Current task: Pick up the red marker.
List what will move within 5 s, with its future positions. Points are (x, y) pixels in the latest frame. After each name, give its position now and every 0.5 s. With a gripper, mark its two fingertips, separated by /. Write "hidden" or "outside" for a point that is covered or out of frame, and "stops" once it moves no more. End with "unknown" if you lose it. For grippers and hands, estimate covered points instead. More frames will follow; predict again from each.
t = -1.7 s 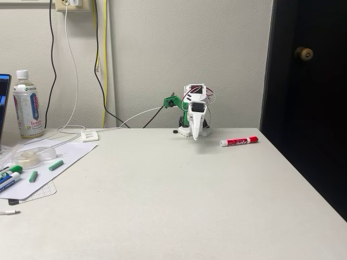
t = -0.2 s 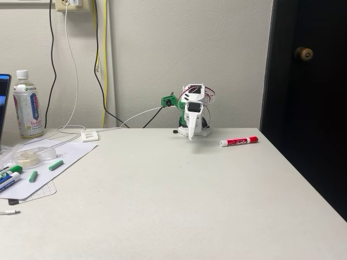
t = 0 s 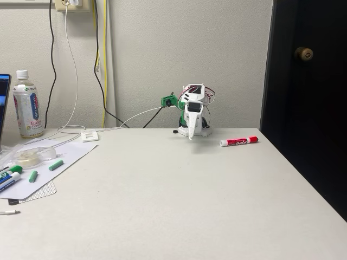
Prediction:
white robot gripper: (191, 139)/(191, 138) (193, 127)/(193, 125) (195, 114)/(195, 113) (200, 99)/(199, 99) (207, 92)/(206, 93) (219, 93)/(218, 94) (233, 97)/(232, 98) (236, 106)/(235, 107) (238, 111)/(237, 112) (243, 112)/(242, 112) (242, 117)/(240, 117)

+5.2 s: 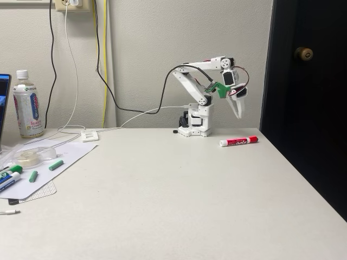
red marker: (239, 141) (239, 141) (239, 141) (239, 141) (239, 141) (239, 141) (240, 142) (240, 142) (240, 142) (240, 140) (245, 132)
white robot gripper: (241, 119)/(238, 118) (239, 124)/(237, 123) (240, 129)/(238, 127) (242, 133)/(239, 131) (240, 136)/(236, 134) (238, 140)/(234, 137) (237, 142)/(232, 139) (237, 143)/(232, 139) (236, 143)/(232, 140) (237, 141)/(232, 138) (241, 133)/(237, 130)

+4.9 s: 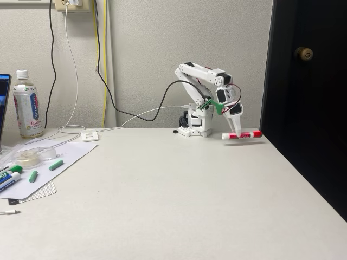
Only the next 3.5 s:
red marker: (242, 135) (254, 118) (257, 92) (234, 82) (212, 73) (212, 81) (212, 90) (212, 97)
white robot gripper: (239, 136)/(234, 133) (250, 119)/(246, 117) (254, 91)/(249, 92) (230, 80)/(227, 82) (205, 69)/(205, 73) (205, 78)/(205, 82) (205, 87)/(205, 91) (205, 94)/(205, 99)

